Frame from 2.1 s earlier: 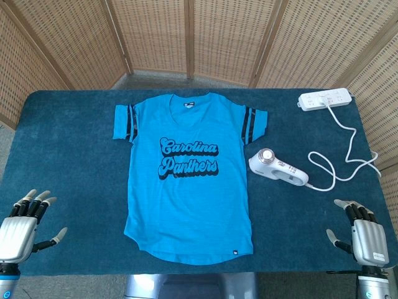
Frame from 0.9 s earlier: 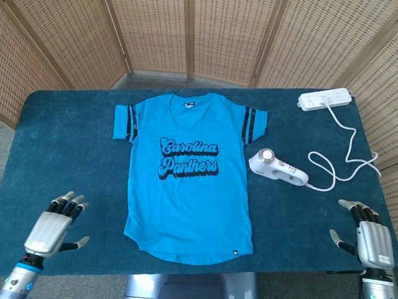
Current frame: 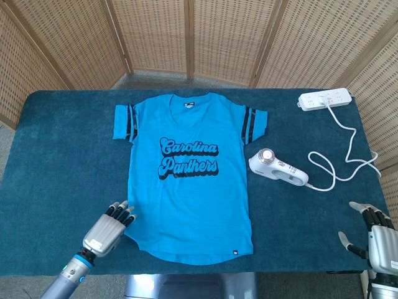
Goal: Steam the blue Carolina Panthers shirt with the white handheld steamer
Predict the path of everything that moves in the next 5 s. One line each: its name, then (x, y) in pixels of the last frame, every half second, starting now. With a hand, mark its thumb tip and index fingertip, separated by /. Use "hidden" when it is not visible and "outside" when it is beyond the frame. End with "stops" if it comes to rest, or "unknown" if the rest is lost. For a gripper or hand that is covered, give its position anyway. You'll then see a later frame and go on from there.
left robot hand: (118, 240)/(136, 216) (131, 242)/(145, 224) (133, 240)/(144, 224) (135, 239)/(144, 224) (139, 237)/(147, 224) stops
right robot hand: (340, 233)/(350, 203) (347, 235)/(359, 206) (346, 234)/(358, 204) (324, 215)/(332, 186) (299, 196)/(307, 159) (285, 186)/(294, 148) (280, 183)/(288, 145) (282, 180)/(289, 143) (290, 178)/(294, 140) (294, 176)/(297, 139) (294, 172)/(295, 140)

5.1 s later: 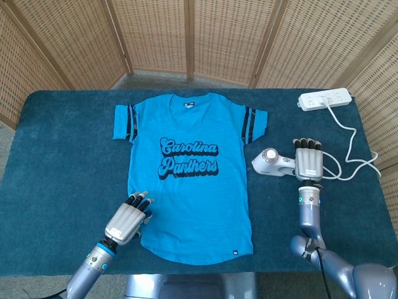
white handheld steamer: (280, 164) (281, 164) (281, 164) (279, 165) (277, 165) (273, 164) (253, 171) (231, 180) (216, 183) (213, 184) (222, 184)
right robot hand: (294, 171)/(295, 141) (293, 170)/(294, 149) (291, 171)/(292, 151) (289, 172)/(291, 153) (286, 173)/(288, 154) (282, 173)/(285, 155) (263, 180)/(265, 162) (241, 187)/(242, 169) (224, 190)/(224, 172) (222, 190)/(222, 173) (230, 190)/(230, 172)

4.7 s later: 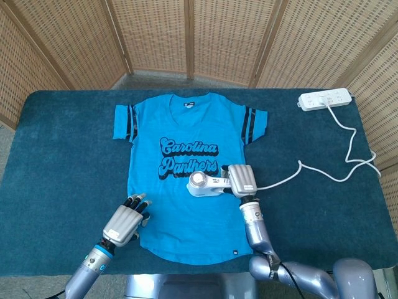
white handheld steamer: (215, 184) (226, 183) (213, 186) (209, 188) (227, 183) (226, 184) (208, 198) (210, 196) (216, 182) (223, 166) (222, 166)
right robot hand: (224, 190)/(223, 173) (234, 189)/(234, 171) (221, 192)/(220, 175) (217, 194)/(216, 177) (235, 190)/(236, 172) (234, 191)/(234, 174) (217, 203)/(215, 186) (219, 199)/(217, 183) (224, 184)/(223, 168) (231, 170)/(231, 153) (229, 172)/(229, 155)

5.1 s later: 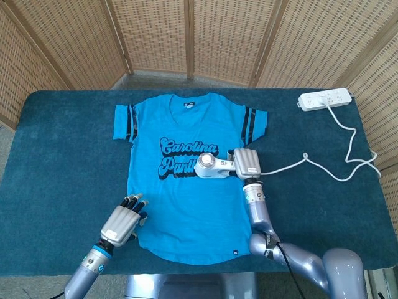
white handheld steamer: (222, 166) (220, 177) (221, 193) (224, 202) (237, 190) (261, 175) (283, 172) (286, 174) stops
right robot hand: (229, 173)/(229, 156) (228, 185)/(226, 168) (229, 200)/(226, 183) (234, 207)/(231, 190) (247, 195)/(245, 176) (270, 181)/(271, 162) (291, 178)/(293, 160) (294, 182)/(296, 164) (297, 184)/(296, 158) (295, 188)/(297, 156) (291, 192)/(297, 159)

